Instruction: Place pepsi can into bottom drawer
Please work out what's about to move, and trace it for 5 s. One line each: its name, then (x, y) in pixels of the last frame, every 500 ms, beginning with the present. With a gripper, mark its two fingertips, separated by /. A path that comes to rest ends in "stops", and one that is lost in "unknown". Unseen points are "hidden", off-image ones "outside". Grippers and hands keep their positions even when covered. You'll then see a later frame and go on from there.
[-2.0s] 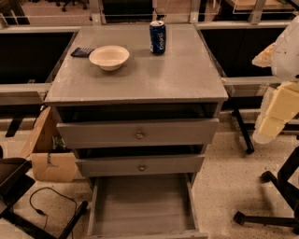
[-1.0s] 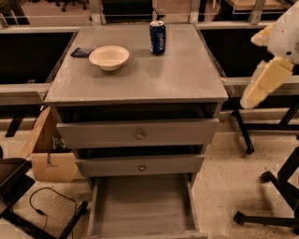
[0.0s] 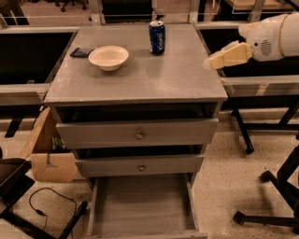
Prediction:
robot gripper with yellow fingers: (205, 65)/(239, 28) (197, 57)/(235, 23) (187, 52)/(224, 24) (172, 45)/(210, 24) (162, 41)/(200, 22) (151, 37)/(190, 19) (145, 37)/(184, 20) (143, 37)/(181, 20) (143, 33)/(168, 21) (145, 31)/(157, 23) (145, 31)/(157, 23)

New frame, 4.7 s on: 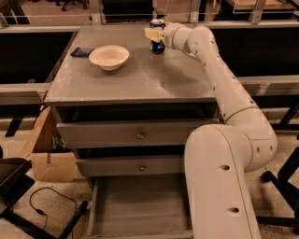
blue pepsi can: (157, 36) (157, 36) (159, 28) (165, 19) (174, 14) (201, 21) (227, 35) (241, 52) (239, 62) (238, 72) (226, 104)
robot gripper with yellow fingers: (145, 31)/(157, 23) (145, 31)/(157, 23) (147, 24)/(160, 15) (152, 14)/(166, 5) (160, 10)/(175, 1) (184, 19)/(201, 4) (209, 34)/(227, 16) (222, 49)/(240, 30) (220, 59)/(238, 41) (219, 69)/(236, 52) (208, 104)/(224, 85)

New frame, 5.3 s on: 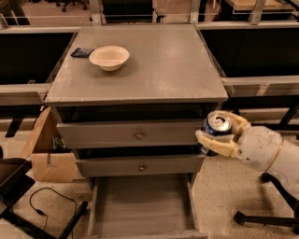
blue pepsi can: (215, 134) (206, 148) (199, 152) (187, 162) (174, 171) (166, 178) (164, 178) (154, 189) (144, 197) (137, 200) (131, 203)
robot gripper with yellow fingers: (197, 134)/(212, 114) (192, 148)/(203, 130) (186, 152)/(197, 136) (175, 163)/(184, 147) (163, 174)/(171, 159) (155, 182)/(161, 167) (154, 182)/(160, 167) (144, 193)/(150, 178) (135, 203)/(140, 187) (128, 206)/(133, 191) (123, 209)/(127, 194)

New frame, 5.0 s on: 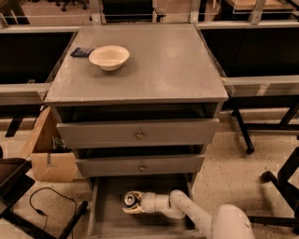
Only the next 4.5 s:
robot gripper with yellow fingers: (123, 209)/(127, 194) (122, 211)/(126, 195) (122, 214)/(127, 193) (123, 219)/(129, 189) (124, 224)/(131, 184) (125, 227)/(133, 185) (127, 229)/(134, 186) (133, 233)/(137, 187) (135, 236)/(137, 187) (128, 237)/(133, 189)

